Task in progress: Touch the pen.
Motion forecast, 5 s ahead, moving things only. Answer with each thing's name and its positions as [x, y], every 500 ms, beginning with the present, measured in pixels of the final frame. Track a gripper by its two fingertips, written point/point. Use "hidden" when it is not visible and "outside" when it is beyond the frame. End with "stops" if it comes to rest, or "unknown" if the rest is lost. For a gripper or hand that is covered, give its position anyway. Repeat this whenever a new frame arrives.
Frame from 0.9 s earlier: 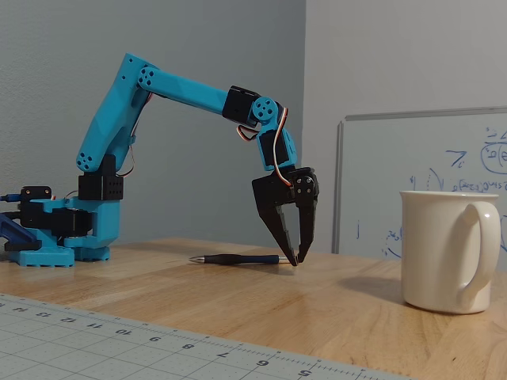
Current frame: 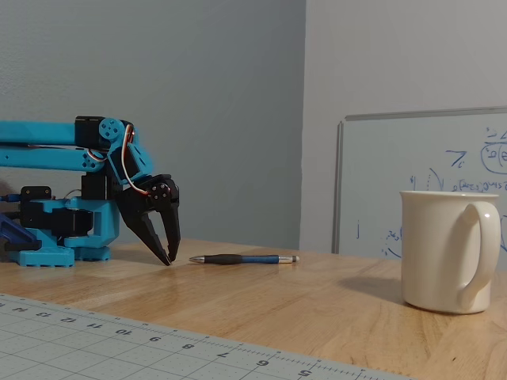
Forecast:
black gripper: [169, 265]/[173, 260] [166, 263]/[171, 259] [164, 261]/[169, 257] [185, 244]/[189, 241] [212, 234]/[217, 231] [221, 242]/[227, 240] [215, 252]/[220, 249] [219, 252]/[224, 249] [231, 246]/[235, 243] [230, 246]/[235, 244] [223, 254]/[228, 252]

